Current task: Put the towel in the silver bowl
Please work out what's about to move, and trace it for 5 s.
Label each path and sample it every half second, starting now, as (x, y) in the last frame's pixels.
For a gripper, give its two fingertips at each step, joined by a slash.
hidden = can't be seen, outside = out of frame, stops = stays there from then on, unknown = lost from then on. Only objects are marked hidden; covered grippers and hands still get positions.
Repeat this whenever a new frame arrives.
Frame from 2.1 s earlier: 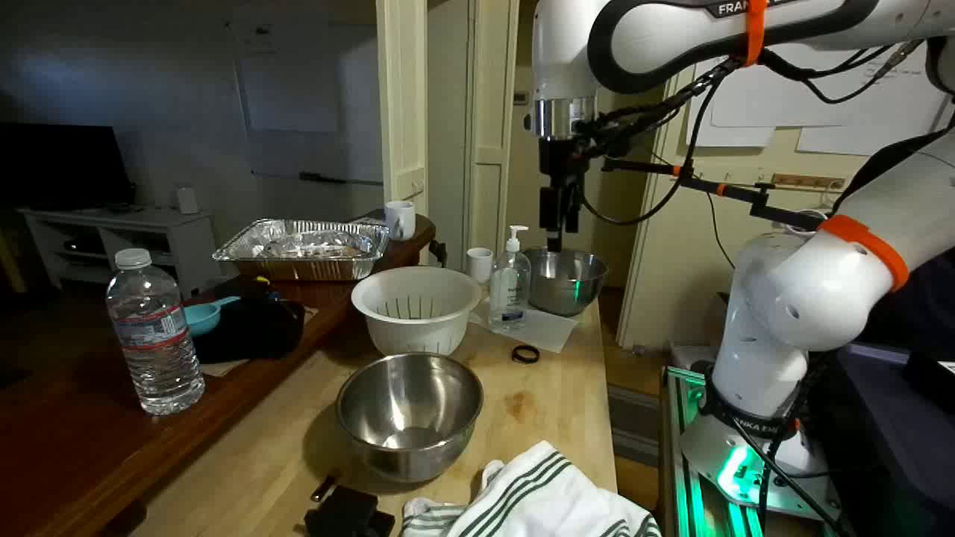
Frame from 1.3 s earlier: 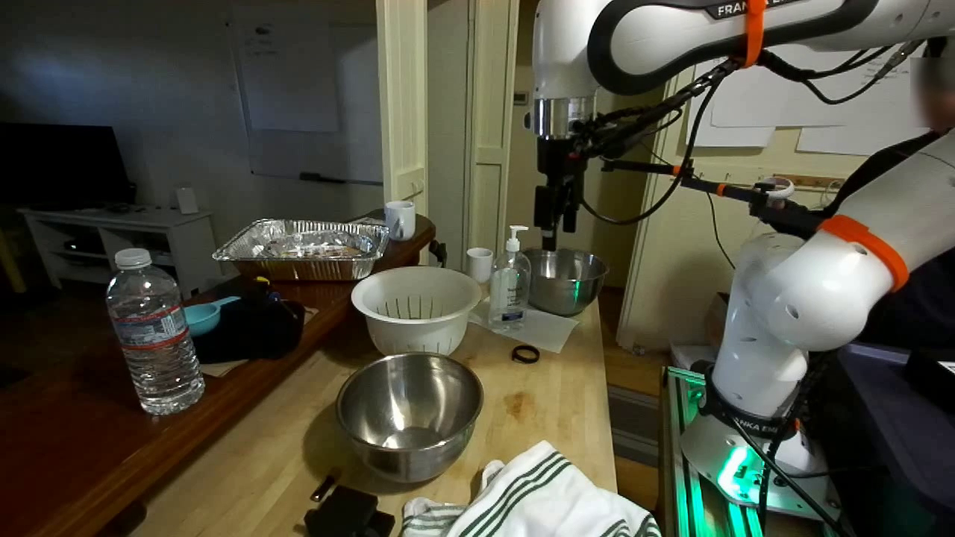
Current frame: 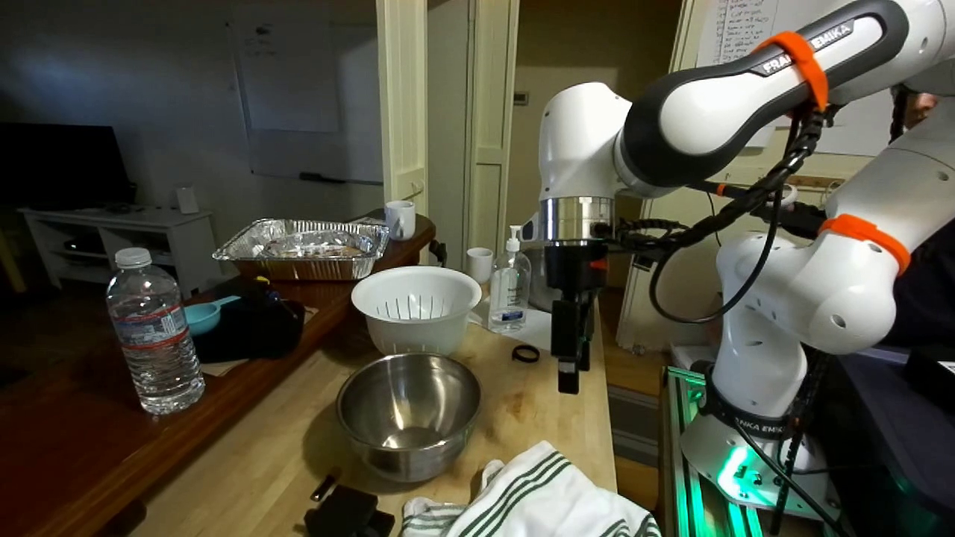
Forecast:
white towel with green stripes: (528, 504) (528, 504) (528, 504) (528, 504) (528, 507) (524, 511) (507, 510) (496, 495) (478, 460) (466, 403) (456, 345)
gripper: (580, 371)/(569, 392) (556, 378)/(540, 402) (559, 433)/(548, 472) (556, 468)/(549, 514) (551, 488)/(546, 536) (538, 515)/outside (508, 522)/(508, 530) (494, 501)/(499, 509) (502, 425)/(509, 432) (502, 336)/(508, 341) (495, 278)/(497, 280)

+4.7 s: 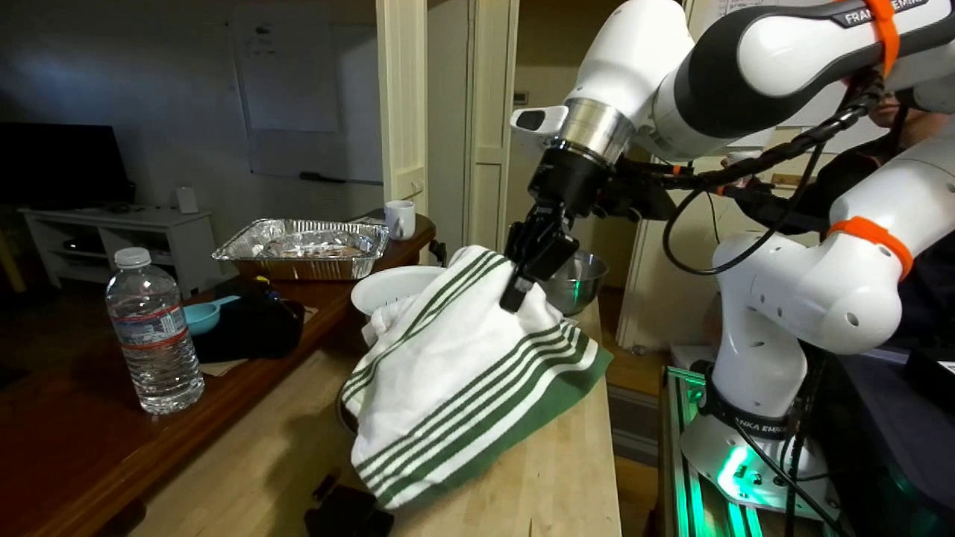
white towel with green stripes: (466, 374) (448, 318) (427, 339) (406, 382) (396, 412) (388, 406) (389, 405) (390, 403) (393, 404) (397, 407) (400, 409)
gripper: (502, 307)/(506, 310) (481, 263)/(480, 265) (450, 293)/(449, 296) (425, 343)/(423, 345) (425, 390)/(422, 393) (432, 416)/(428, 420) (436, 430)/(433, 435) (437, 440)/(433, 445) (448, 416)/(434, 435) (474, 358)/(451, 388) (465, 363)/(456, 398)

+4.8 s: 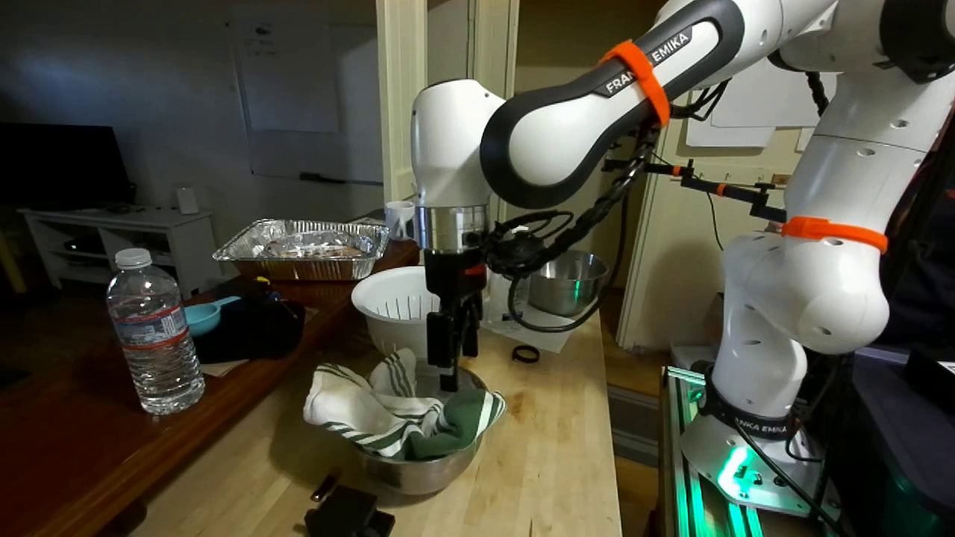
gripper: (469, 356)/(452, 388) (458, 375)/(456, 414) (454, 408)/(454, 428) (457, 420)/(457, 422) (460, 384)/(460, 386) (444, 380)/(443, 382) (429, 411)/(428, 413) (424, 426)/(420, 436) (414, 395)/(398, 433) (409, 346)/(392, 388) (402, 338)/(390, 375)

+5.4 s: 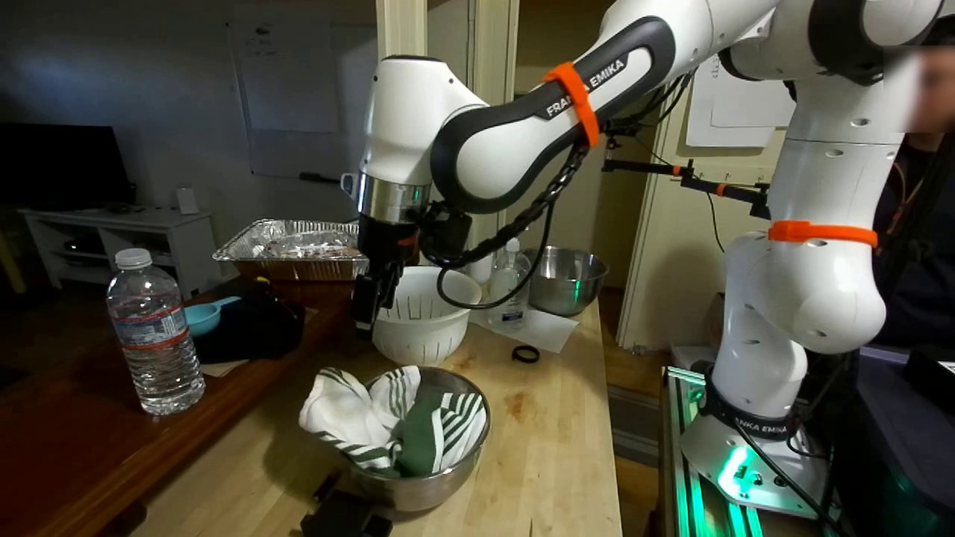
white towel with green stripes: (394, 424) (394, 424) (394, 424) (395, 424) (395, 424) (398, 422) (415, 420) (418, 424) (411, 428) stops
gripper: (383, 307)/(365, 338) (357, 328)/(334, 359) (331, 355)/(305, 387) (329, 378)/(303, 410) (324, 391)/(313, 404) (321, 378)/(319, 380) (420, 368)/(419, 370) (454, 390)/(454, 392) (426, 400)/(425, 403) (433, 420)/(432, 422) (413, 402)/(403, 420)

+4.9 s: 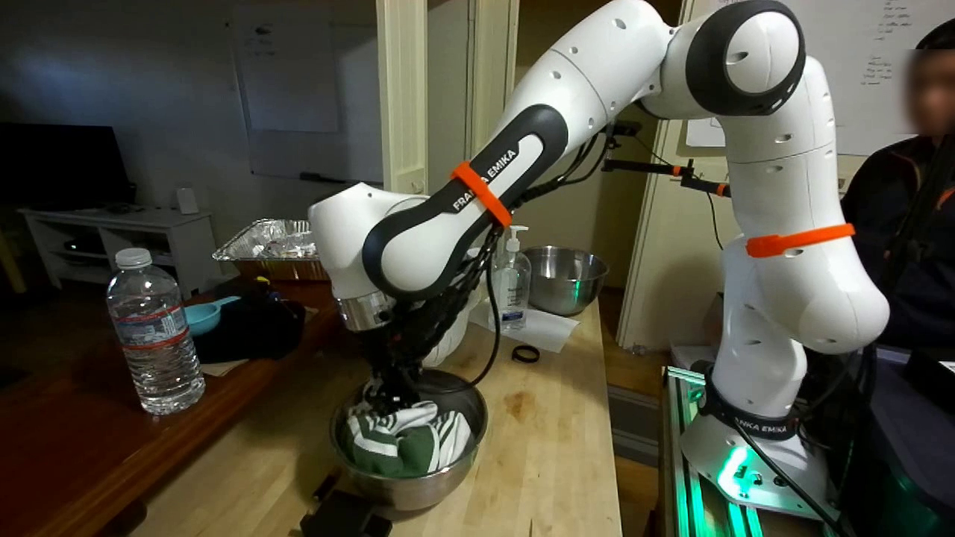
white towel with green stripes: (407, 431) (407, 425) (407, 425) (407, 425) (407, 426) (406, 430) (401, 438) (395, 446) stops
silver bowl: (409, 439) (409, 439) (409, 439) (409, 439) (409, 439) (407, 440) (401, 449) (394, 458) stops
gripper: (416, 408)/(409, 423) (393, 347)/(371, 384) (388, 347)/(373, 387) (391, 370)/(383, 412) (398, 383)/(390, 426) (404, 413)/(398, 459) (399, 435)/(392, 484) (391, 441)/(383, 493) (403, 423)/(406, 477) (415, 390)/(420, 442) (408, 401)/(410, 454)

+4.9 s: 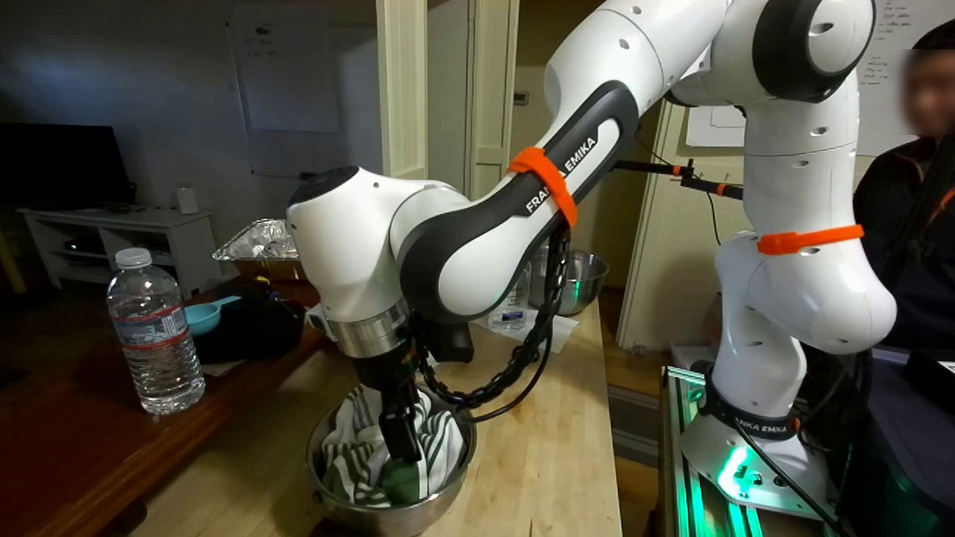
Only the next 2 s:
gripper: (412, 401)/(413, 454) (408, 407)/(409, 459) (417, 434)/(421, 486) (414, 442)/(418, 493) (417, 412)/(426, 461)

